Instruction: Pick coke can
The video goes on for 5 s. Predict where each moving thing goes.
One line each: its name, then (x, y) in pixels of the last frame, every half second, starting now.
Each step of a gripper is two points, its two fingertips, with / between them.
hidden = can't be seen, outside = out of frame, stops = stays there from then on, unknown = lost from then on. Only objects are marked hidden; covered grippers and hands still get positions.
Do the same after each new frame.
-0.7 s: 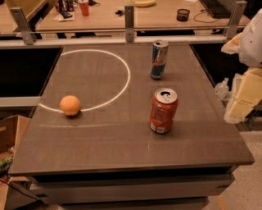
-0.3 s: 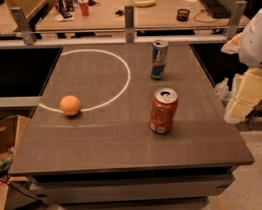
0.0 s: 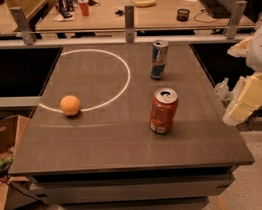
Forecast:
robot gripper: (227, 121)/(228, 52) (225, 137)/(238, 76) (221, 143)/(238, 87) (219, 143)/(235, 86) (221, 142)/(235, 83) (210, 141)/(222, 83) (197, 143)/(209, 85) (184, 146)/(195, 88) (171, 145)/(183, 87) (158, 141)/(169, 87) (146, 135)/(154, 89)

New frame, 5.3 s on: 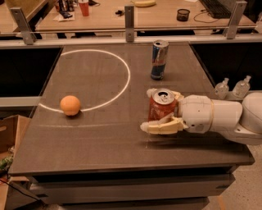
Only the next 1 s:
red coke can: (162, 111) (162, 105) (165, 92)
robot gripper: (142, 127)/(148, 93) (142, 118)/(146, 89) (145, 102)/(148, 79)

